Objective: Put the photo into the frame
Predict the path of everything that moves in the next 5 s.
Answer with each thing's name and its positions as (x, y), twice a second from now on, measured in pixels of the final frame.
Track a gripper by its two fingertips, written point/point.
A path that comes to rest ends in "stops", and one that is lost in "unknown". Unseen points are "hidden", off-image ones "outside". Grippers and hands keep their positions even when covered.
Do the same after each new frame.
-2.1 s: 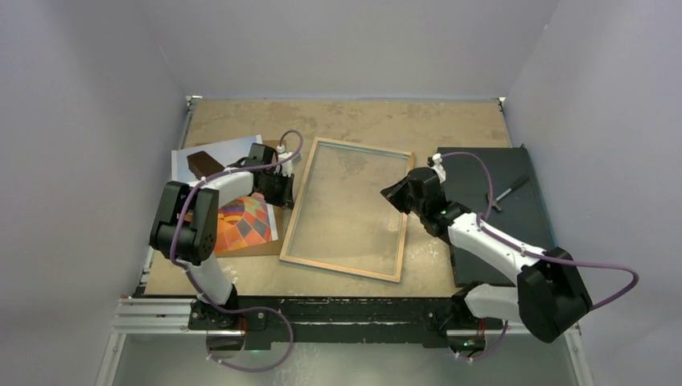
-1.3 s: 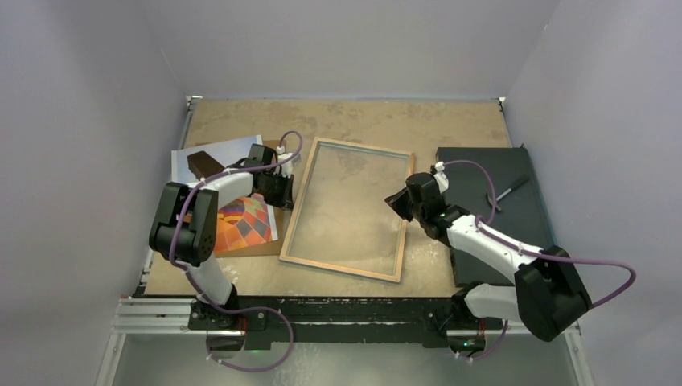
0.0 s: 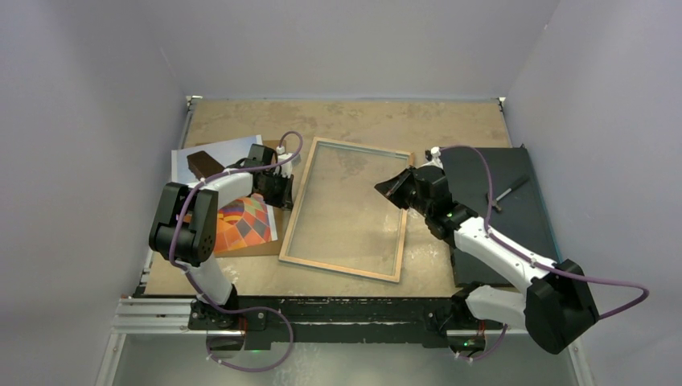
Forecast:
robot's right gripper: (376, 186)/(376, 186) (378, 191)/(378, 191) (378, 203)/(378, 203) (377, 194)/(377, 194) (374, 191)/(374, 191) (369, 195)/(387, 205) (370, 196)/(395, 206) (371, 198)/(398, 205) (373, 195)/(400, 202) (377, 191)/(404, 198) (392, 195)/(419, 206)

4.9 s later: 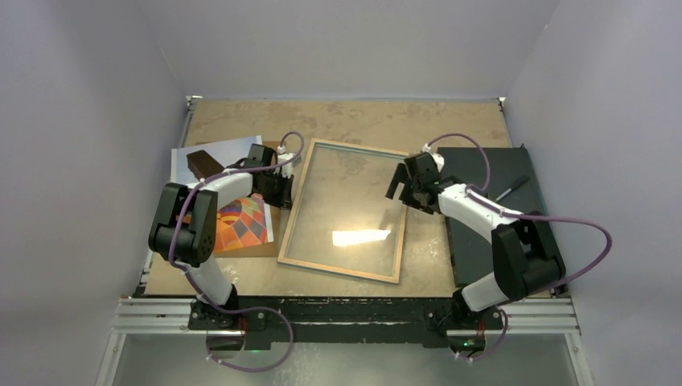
robot's left gripper: (292, 207)/(292, 207) (291, 207)/(292, 207) (291, 207)/(292, 207) (281, 201)/(285, 203) (280, 211)/(283, 213) (293, 214)/(295, 216) (278, 174)/(291, 182) (166, 169)/(196, 172) (162, 200)/(180, 201) (166, 211)/(180, 212) (178, 217)/(189, 218)
robot's right gripper: (390, 195)/(417, 205) (384, 190)/(409, 201) (379, 177)/(403, 188) (381, 173)/(405, 185) (389, 171)/(414, 183) (387, 186)/(411, 197) (385, 165)/(411, 175) (277, 180)/(305, 179) (267, 205)/(293, 202) (267, 211)/(292, 208) (267, 217)/(292, 215)

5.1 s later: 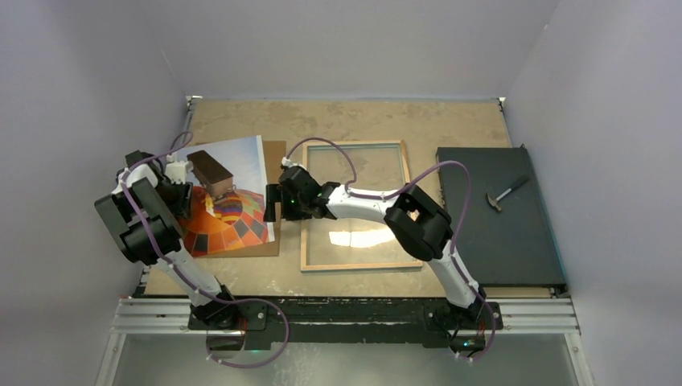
robot's left gripper: (180, 218)/(191, 219) (188, 221)/(197, 222) (165, 195)/(187, 198) (156, 223)/(167, 225) (163, 226)/(173, 227) (179, 222)/(189, 224) stops
robot's right gripper: (265, 219)/(290, 217) (264, 225)/(288, 223) (265, 226)/(289, 225) (266, 228)/(290, 227) (266, 228)/(290, 228) (269, 230)/(292, 230) (272, 233)/(296, 233) (273, 238)/(295, 238) (273, 240)/(294, 240) (272, 239)/(292, 239) (271, 233)/(290, 233)

